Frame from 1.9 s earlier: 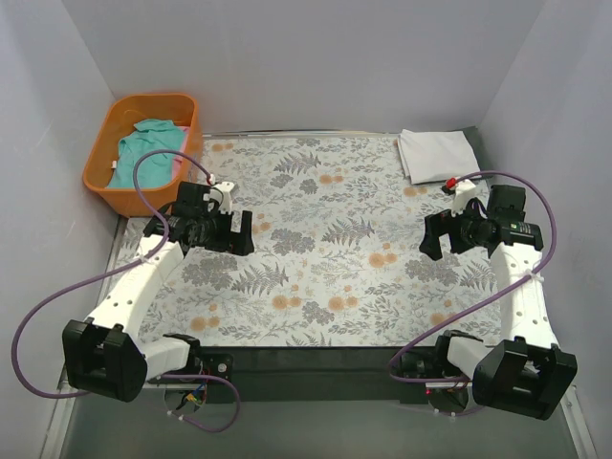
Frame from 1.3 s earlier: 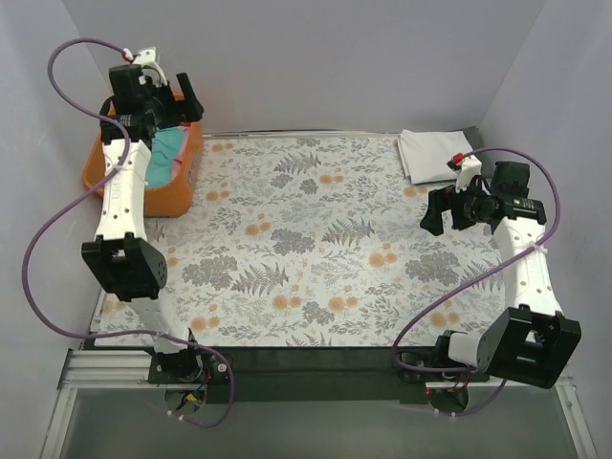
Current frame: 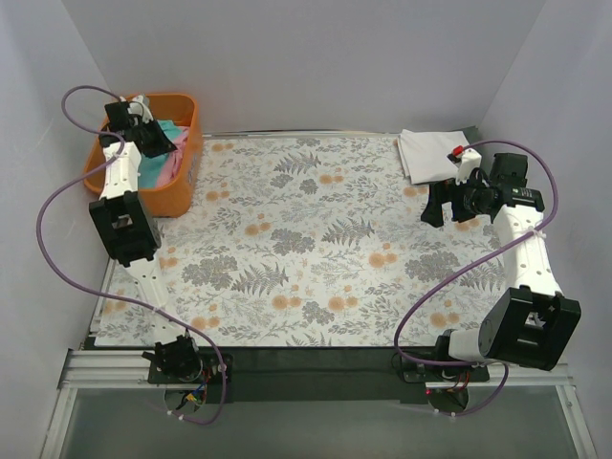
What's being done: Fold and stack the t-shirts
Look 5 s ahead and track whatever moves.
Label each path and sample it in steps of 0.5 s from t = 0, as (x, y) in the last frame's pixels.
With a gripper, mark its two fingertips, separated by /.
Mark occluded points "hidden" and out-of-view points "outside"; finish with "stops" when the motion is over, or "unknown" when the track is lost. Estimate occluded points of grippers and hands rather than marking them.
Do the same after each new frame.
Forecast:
pink t-shirt: (170, 156) (155, 120) (153, 88) (259, 91) (322, 215) (331, 247) stops
robot's left gripper: (173, 149)/(176, 148) (128, 69)/(131, 68) (110, 9)/(114, 9) (234, 0)/(238, 2) (261, 169)/(270, 168) (254, 192)/(271, 195) (334, 267)/(343, 283) (328, 283)/(337, 301) (320, 287)/(326, 306) (311, 291)/(317, 312) (305, 298)/(306, 303)
robot's right gripper: (422, 216)/(451, 207) (421, 216)/(449, 207) (420, 215)/(447, 206) (420, 210)/(448, 201) (424, 214)/(453, 201) (421, 233)/(445, 222) (416, 237)/(430, 234) (399, 234)/(414, 228) (396, 228)/(406, 223) (392, 231)/(393, 230) (398, 243)/(399, 243)

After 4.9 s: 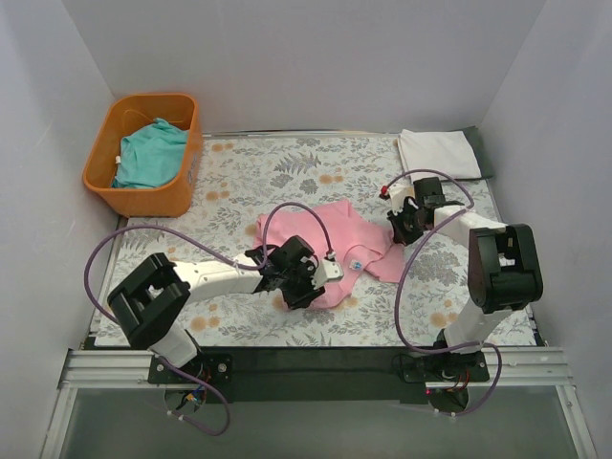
pink t-shirt: (332, 249) (342, 230) (348, 214) (361, 209) (353, 234) (344, 247) (336, 241) (335, 241) (336, 232) stops
robot's left gripper: (305, 297)/(308, 307) (284, 224)/(286, 226) (256, 168)/(259, 171) (201, 181)/(205, 186) (231, 166)/(235, 168) (247, 182)/(250, 183) (214, 167)/(231, 170) (240, 183)/(252, 188) (227, 216)/(236, 221) (225, 247)/(235, 256) (237, 231)/(245, 237)
robot's right gripper: (396, 240)/(397, 240) (414, 207)/(415, 206) (459, 148)/(461, 147) (552, 145)/(555, 143) (476, 136)/(478, 135) (406, 150)/(407, 149) (379, 143)/(400, 127) (395, 218)/(406, 207) (408, 246)/(414, 240) (396, 183)/(405, 173) (405, 215)/(410, 211)

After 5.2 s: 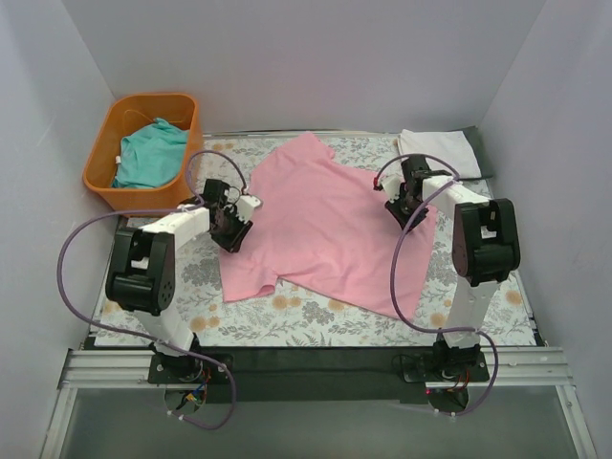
pink t-shirt: (333, 230) (327, 243) (326, 246) (324, 249) (323, 251) (321, 265) stops
robot's left gripper: (233, 245)/(240, 250) (240, 270)/(247, 279) (243, 249)/(253, 255) (227, 288)/(236, 295) (239, 257)/(248, 263) (231, 273)/(241, 280) (230, 192)/(247, 196) (228, 199)/(245, 202) (228, 192)/(245, 195) (229, 188)/(247, 189) (237, 188)/(252, 189)
robot's right gripper: (405, 233)/(408, 230) (406, 231)/(413, 222) (411, 260)/(418, 252) (419, 270)/(426, 259) (412, 265)/(415, 259) (410, 272)/(416, 260) (402, 182)/(408, 179) (402, 183)/(410, 179) (405, 186)/(411, 183) (407, 189)/(412, 187) (409, 189)/(410, 188)

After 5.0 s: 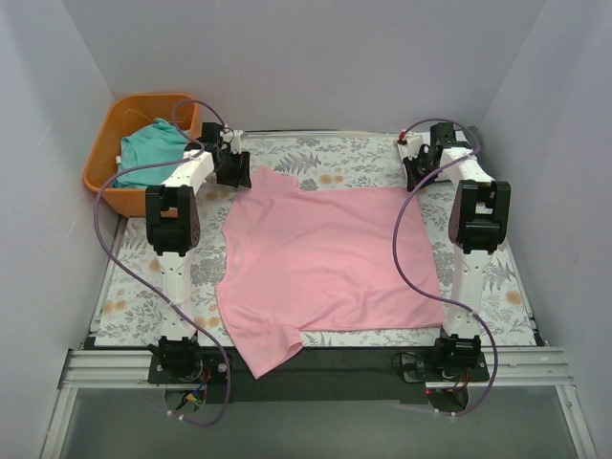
robot's left gripper: (239, 186)/(252, 187) (247, 183)/(250, 183) (239, 177)/(241, 177) (232, 171)/(235, 171) (227, 190)/(230, 191) (231, 228)/(234, 228) (227, 206)/(236, 209) (233, 213)/(243, 214) (238, 214)/(241, 214) (238, 237)/(240, 238) (237, 255)/(246, 264)
robot's right gripper: (409, 190)/(410, 189) (408, 192)/(409, 191) (406, 172)/(407, 171) (409, 172)/(410, 172) (414, 188)/(415, 187) (413, 213)/(414, 212) (413, 216)/(418, 211) (407, 217)/(413, 211) (407, 220)/(409, 217) (413, 238)/(414, 236) (416, 244)/(421, 236)

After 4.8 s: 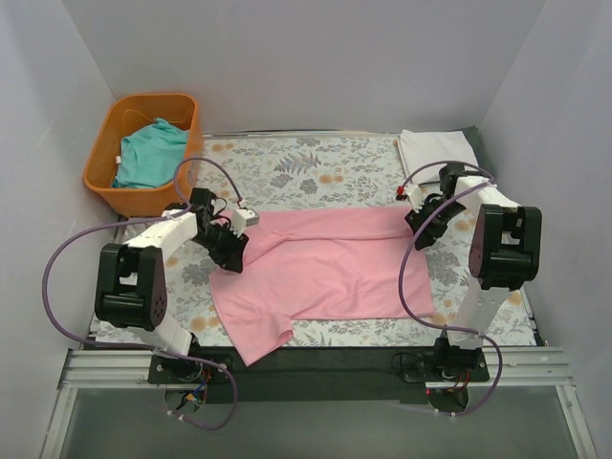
pink t-shirt: (316, 271) (316, 271) (316, 271) (316, 271) (316, 264) (316, 244) (317, 230) stops
robot's left gripper: (237, 266)/(242, 271) (254, 226)/(267, 231) (279, 242)/(289, 246) (271, 240)/(278, 245) (238, 230)/(248, 232) (239, 195)/(249, 197) (233, 204)/(248, 211) (230, 258)/(241, 267) (232, 266)/(241, 277) (238, 277)/(241, 282) (233, 285)/(235, 288)
robot's right gripper: (417, 249)/(422, 242) (405, 217)/(408, 214) (406, 237)/(407, 235) (410, 232)/(412, 230) (397, 229)/(400, 226) (391, 197)/(398, 192) (401, 217)/(408, 207) (416, 279)/(420, 269) (421, 273)/(422, 269) (423, 271)/(423, 270) (425, 269)/(425, 268)

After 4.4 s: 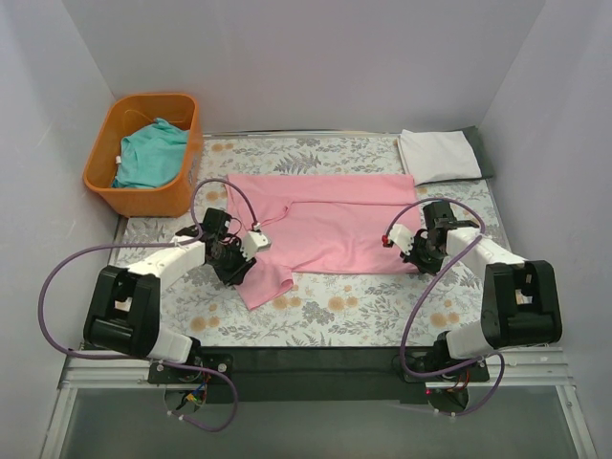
pink t-shirt: (317, 230) (318, 228) (318, 225) (319, 223) (320, 220) (321, 218) stops
robot's left gripper: (238, 277)/(242, 284) (234, 286)/(235, 288) (236, 279)/(242, 291) (236, 286)/(237, 289) (231, 259)/(233, 261) (234, 229)/(236, 231) (238, 218)/(240, 220) (239, 215)/(241, 216) (241, 211)/(243, 213) (238, 212)/(246, 218) (234, 227)/(251, 236)
robot's right gripper: (422, 271)/(423, 270) (425, 269)/(425, 267) (424, 272)/(424, 271) (425, 273)/(425, 272) (426, 250)/(427, 248) (419, 230)/(420, 229) (416, 221)/(417, 220) (421, 221)/(422, 220) (420, 217)/(420, 216) (415, 225)/(423, 212) (414, 215)/(421, 206)

